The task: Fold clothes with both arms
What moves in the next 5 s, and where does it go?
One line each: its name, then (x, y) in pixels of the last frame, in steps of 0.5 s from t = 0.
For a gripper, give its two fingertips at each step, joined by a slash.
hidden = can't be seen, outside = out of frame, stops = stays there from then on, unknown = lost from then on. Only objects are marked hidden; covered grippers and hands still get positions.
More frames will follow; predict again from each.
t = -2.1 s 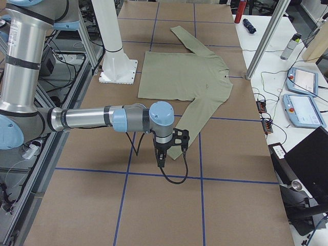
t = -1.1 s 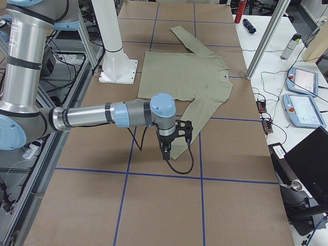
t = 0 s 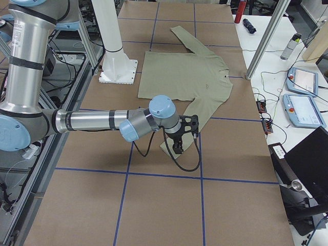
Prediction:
robot's right gripper: (182, 133)/(182, 151) (183, 134)/(180, 149) (180, 141)/(177, 154) (177, 147)/(175, 159) (176, 150)/(174, 160) (176, 151)/(174, 161) (176, 155)/(176, 155) (180, 142)/(180, 143) (195, 108)/(194, 108) (208, 72)/(208, 72) (218, 51)/(218, 51)

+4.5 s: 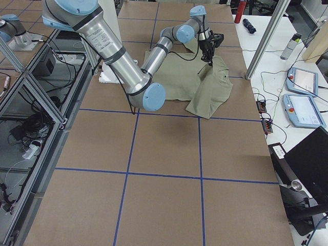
robot's left gripper: outside outside outside outside outside outside outside (196, 9)/(191, 13) (187, 17)/(182, 22) (180, 24)/(174, 29) (176, 26)/(170, 31)
robot's right gripper: (209, 69)/(209, 69) (218, 50)/(218, 50) (212, 43)/(211, 44) (209, 38)/(208, 38) (206, 37)/(205, 39) (210, 32)/(206, 40) (222, 38)/(219, 46) (230, 65)/(232, 76) (225, 106)/(232, 120) (209, 122)/(214, 138) (207, 124)/(212, 140)

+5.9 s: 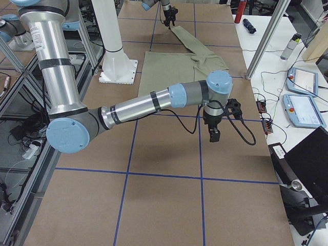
robot's left gripper: (173, 28)/(170, 31) (173, 29)/(171, 31) (175, 29)/(175, 29) (184, 27)/(184, 27) (199, 33)/(199, 33) (209, 43)/(209, 43) (204, 61)/(204, 61) (195, 76)/(195, 76) (188, 80)/(188, 80) (195, 71)/(190, 74) (200, 43)/(194, 48)
robot's right gripper: (206, 125)/(212, 141) (206, 126)/(211, 142) (205, 126)/(210, 142) (205, 127)/(210, 143) (205, 127)/(209, 144) (204, 128)/(209, 144) (203, 129)/(208, 145) (203, 129)/(208, 145) (204, 128)/(209, 145) (207, 123)/(214, 139) (210, 101)/(214, 114)

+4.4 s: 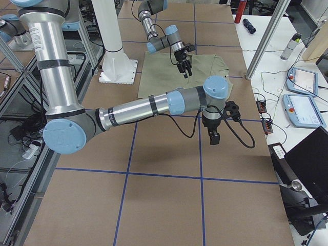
robot's left gripper: (193, 74)/(188, 77) (199, 50)/(194, 54) (199, 26)/(194, 31) (197, 16)/(191, 21) (195, 16)/(189, 20) stops
robot's right gripper: (207, 126)/(213, 141) (210, 106)/(214, 119) (205, 85)/(207, 95) (198, 75)/(199, 81) (197, 75)/(198, 79) (194, 80)/(196, 82) (192, 80)/(194, 82) (191, 81)/(192, 83) (192, 83)/(192, 83) (198, 85)/(198, 85) (204, 93)/(205, 94)

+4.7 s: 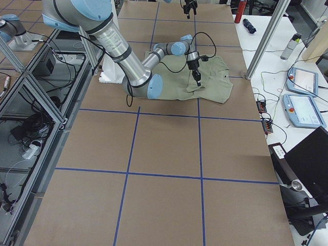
robot's left gripper: (195, 16)/(188, 20) (195, 16)/(188, 20) (195, 16)/(189, 20) (190, 19)/(188, 20) (176, 32)/(176, 32) (162, 44)/(164, 44) (153, 49)/(155, 50) (148, 51)/(149, 53) (147, 52)/(148, 54) stops
robot's right gripper: (201, 89)/(201, 89) (205, 92)/(208, 94) (202, 75)/(204, 84) (190, 66)/(185, 78) (175, 75)/(169, 87) (165, 81)/(159, 92) (163, 82)/(156, 92) stops

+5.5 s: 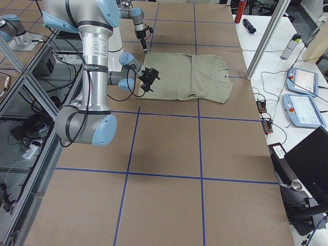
olive green long-sleeve shirt: (185, 77) (185, 77) (185, 77) (185, 76) (185, 76) (185, 76) (183, 75) (180, 71) (182, 71) (188, 73) (193, 75)
robot's left gripper: (146, 54)/(146, 54) (147, 53)/(147, 53) (147, 51)/(147, 51) (147, 51)/(147, 51) (147, 50)/(147, 50) (147, 50)/(147, 50) (147, 48)/(147, 48) (143, 30)/(143, 30) (151, 24)/(151, 24) (176, 31)/(176, 31) (193, 33)/(193, 33)
robot's right gripper: (159, 80)/(153, 91) (156, 84)/(150, 93) (149, 87)/(143, 96) (144, 90)/(138, 99) (142, 93)/(137, 100) (141, 94)/(140, 97) (142, 93)/(141, 93) (138, 73)/(138, 74) (149, 62)/(148, 62) (171, 65)/(171, 65) (196, 70)/(195, 71)

